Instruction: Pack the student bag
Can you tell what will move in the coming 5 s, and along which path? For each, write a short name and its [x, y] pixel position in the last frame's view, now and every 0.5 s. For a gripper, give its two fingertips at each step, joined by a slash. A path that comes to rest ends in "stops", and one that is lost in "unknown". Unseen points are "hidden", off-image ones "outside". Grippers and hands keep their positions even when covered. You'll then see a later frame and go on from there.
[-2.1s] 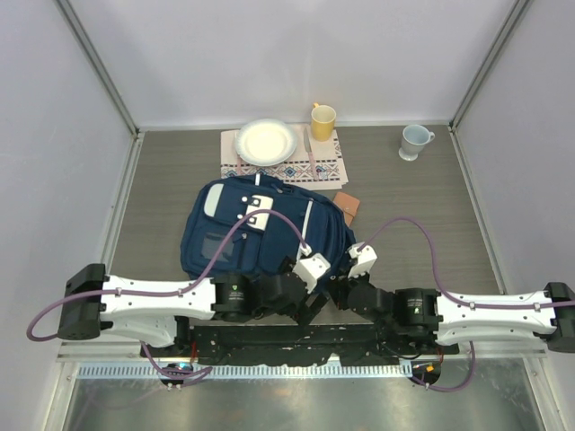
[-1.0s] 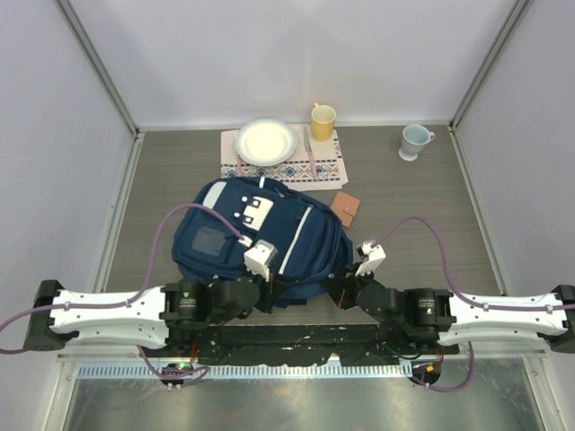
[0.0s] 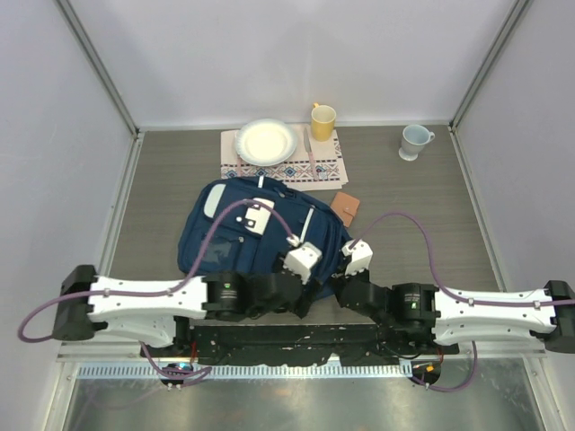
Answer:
navy blue backpack: [263, 238] [262, 238] [263, 240] [257, 243] [251, 244] [246, 243] [243, 244] [247, 247] [248, 247] [246, 248] [237, 247]
robot's left gripper: [296, 280]/[316, 296] [310, 281]/[329, 300] [319, 292]/[319, 292] [306, 298]/[306, 298] [289, 302]/[289, 302] [270, 300]/[270, 300] [261, 297]/[271, 301] [276, 278]/[296, 293] [305, 293]/[322, 312] [300, 302]/[300, 302] [274, 297]/[274, 297]
robot's right gripper: [331, 282]/[332, 282] [327, 288]/[328, 287] [329, 289]/[330, 289] [321, 300]/[322, 300] [318, 298]/[319, 298] [317, 288]/[317, 287] [322, 287]/[323, 287] [326, 293]/[327, 292] [327, 292]/[327, 292] [323, 292]/[324, 292] [302, 288]/[302, 287]

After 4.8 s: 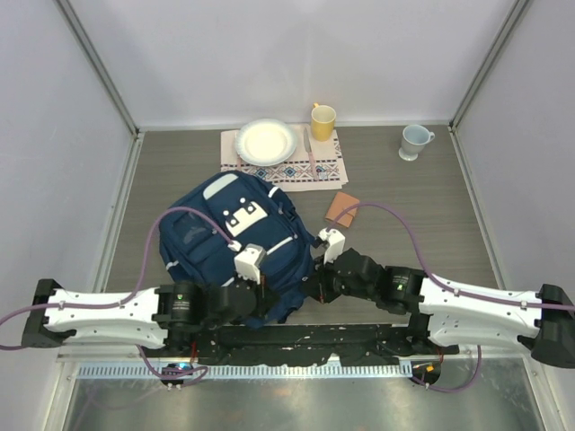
navy blue backpack: [237, 247] [235, 248] [234, 249] [236, 249] [248, 255] [245, 257] [242, 257] [238, 257] stops
robot's left gripper: [278, 297]/[278, 297] [276, 302]/[276, 302] [263, 300]/[263, 300] [257, 297]/[258, 297] [261, 279]/[279, 289] [292, 289]/[309, 303] [302, 294]/[314, 301] [288, 297]/[288, 297] [258, 298]/[258, 298] [246, 296]/[246, 296] [247, 299]/[247, 299]
robot's right gripper: [304, 287]/[305, 286] [308, 299]/[308, 299] [310, 284]/[310, 284] [306, 272]/[307, 272] [320, 281]/[320, 281] [317, 289]/[318, 288] [319, 288]/[320, 287] [311, 287]/[311, 286] [305, 271]/[306, 270] [304, 257]/[304, 257] [308, 256]/[324, 252]

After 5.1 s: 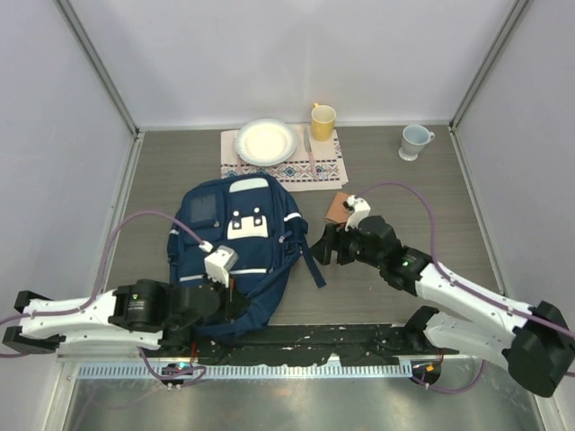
navy blue backpack: [236, 255] [237, 255] [238, 255] [244, 255] [273, 255] [274, 255] stops
robot's left gripper: [249, 301]/[249, 301] [263, 303]/[263, 303] [267, 303]/[267, 303] [269, 300]/[279, 306] [265, 260]/[296, 275] [244, 269]/[276, 281] [226, 276]/[258, 283] [257, 270]/[288, 282] [255, 251]/[287, 255] [231, 270]/[262, 266] [223, 285]/[253, 279]
robot's right gripper: [310, 250]/[329, 246] [299, 247]/[318, 250] [303, 237]/[319, 243] [304, 240]/[305, 240] [339, 237]/[340, 237] [339, 239]/[340, 239] [340, 241]/[340, 241] [343, 245]/[343, 245] [348, 251]/[360, 257] [321, 234]/[338, 236] [315, 242]/[320, 243]

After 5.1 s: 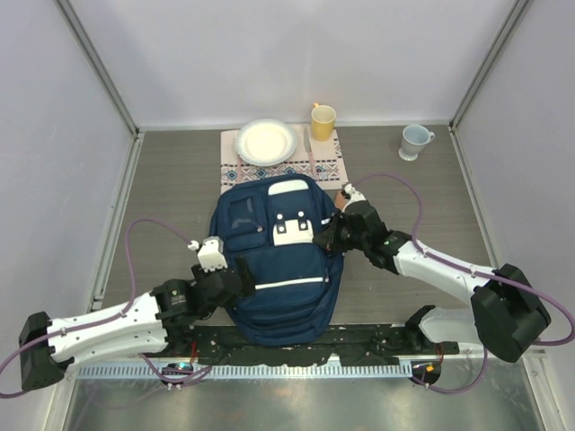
navy blue backpack: [278, 257] [287, 245] [287, 239] [285, 239] [284, 241] [284, 243] [287, 240] stops
brown leather wallet: [347, 207] [353, 203] [358, 199] [358, 199] [358, 199] [358, 199] [358, 199] hidden hidden hidden [358, 199]
robot's left gripper: [227, 284]/[254, 278] [237, 258]/[259, 253] [234, 247]/[263, 242] [229, 254]/[257, 248] [229, 278]/[255, 270] [228, 270]/[250, 263] [223, 236]/[252, 229] [212, 228]/[241, 221] [216, 256]/[242, 248] [242, 274]/[269, 269] [271, 287]/[295, 282]
robot's right gripper: [317, 240]/[318, 240] [327, 230]/[329, 231] [327, 223]/[342, 225] [316, 235]/[331, 234] [314, 240]/[314, 240] [310, 254]/[310, 254] [301, 262]/[301, 262] [297, 248]/[317, 248] [340, 202]/[362, 209] [337, 217]/[358, 222] [316, 240]/[334, 240]

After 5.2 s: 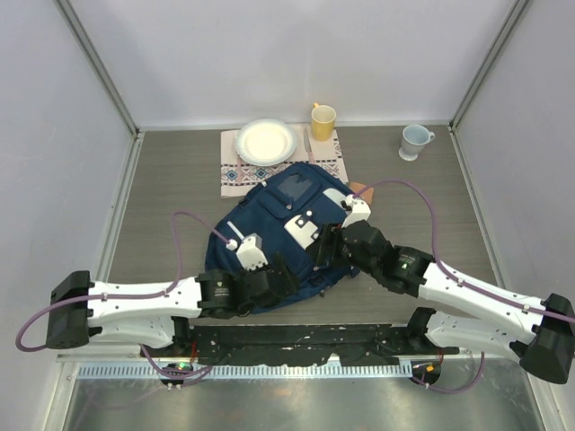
robot's left gripper: [279, 286]/[297, 278] [280, 292]/[296, 278] [279, 291]/[288, 283] [278, 288]/[291, 276] [283, 286]/[292, 277] [286, 283]/[288, 282] [276, 282]/[284, 274] [278, 280]/[281, 277] stops
robot's right gripper: [307, 249]/[326, 249] [305, 249]/[323, 249] [302, 252]/[321, 251] [303, 254]/[321, 253] [304, 254]/[322, 253] [304, 253]/[322, 253] [298, 258]/[316, 257] [299, 262]/[316, 261] [298, 262]/[315, 261] [286, 267]/[303, 267] [287, 265]/[290, 265]

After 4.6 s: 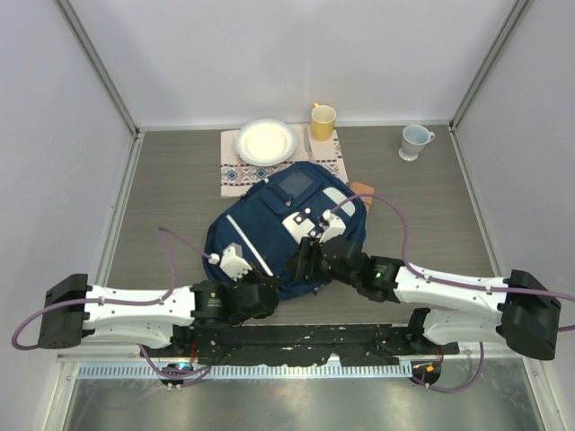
robot's left gripper: [279, 280]/[279, 280] [282, 282]/[282, 282] [273, 283]/[273, 283] [259, 281]/[270, 279] [285, 285]/[302, 285] [282, 287]/[298, 287] [290, 290]/[300, 290] [291, 284]/[296, 283] [292, 283]/[295, 282] [295, 280]/[295, 280] [289, 280]/[289, 280]
robot's right gripper: [284, 267]/[300, 267] [289, 264]/[289, 264] [298, 262]/[298, 262] [304, 260]/[304, 260] [304, 260]/[304, 260] [304, 260]/[304, 260] [303, 260]/[304, 260] [303, 260]/[303, 260] [303, 259]/[304, 259] [303, 259]/[303, 259] [304, 255]/[304, 255]

